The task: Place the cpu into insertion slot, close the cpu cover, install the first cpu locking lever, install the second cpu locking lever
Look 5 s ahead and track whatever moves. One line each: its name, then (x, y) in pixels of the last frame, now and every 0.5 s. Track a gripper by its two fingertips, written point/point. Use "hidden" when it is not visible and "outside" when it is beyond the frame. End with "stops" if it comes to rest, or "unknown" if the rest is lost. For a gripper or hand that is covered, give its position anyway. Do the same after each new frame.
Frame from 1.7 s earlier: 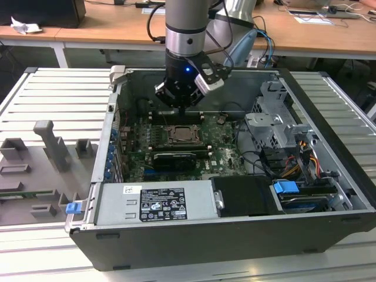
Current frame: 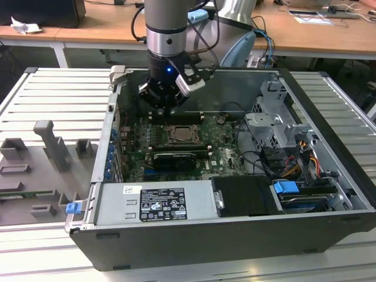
metal cpu locking lever: (165, 120) (165, 120) (165, 120) (165, 120) (165, 120) (165, 120) (166, 120) (167, 119) (174, 120) (180, 120) (180, 120)
gripper: (167, 126)/(167, 127) (165, 127)/(165, 127) (161, 127)/(160, 127) (158, 126)/(158, 126) (157, 123)/(156, 123) (156, 121)/(156, 121) (156, 120)/(156, 120) (162, 120)/(162, 120) (168, 120)/(168, 120) (176, 120)/(176, 120) (178, 120)/(177, 120)

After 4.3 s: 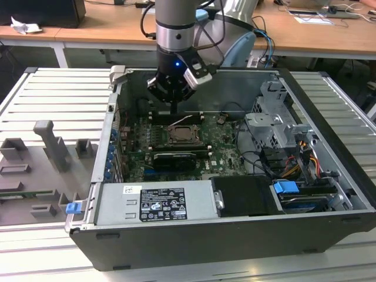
gripper: (172, 120)/(172, 120) (178, 119)/(177, 119) (178, 120)/(177, 120) (178, 120)/(177, 120) (177, 121)/(177, 121) (178, 122)/(178, 122) (180, 123)/(180, 123) (181, 123)/(181, 123) (183, 124)/(183, 124) (186, 125)/(186, 125) (187, 127)/(187, 127)

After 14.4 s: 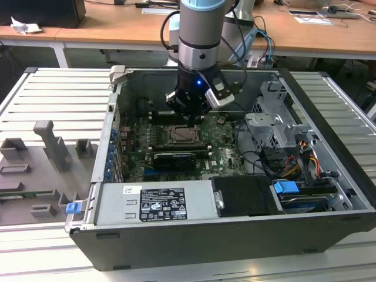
metal cpu locking lever: (182, 136) (182, 136) (182, 136) (182, 136) (182, 137) (182, 139) (181, 141) stops
gripper: (192, 133)/(191, 133) (192, 136)/(192, 136) (193, 140)/(192, 140) (191, 144)/(191, 144) (179, 147)/(179, 147) (175, 150)/(175, 150) (172, 152)/(172, 152) (172, 152)/(172, 152) (172, 154)/(172, 154) (171, 153)/(171, 153) (168, 152)/(168, 152)

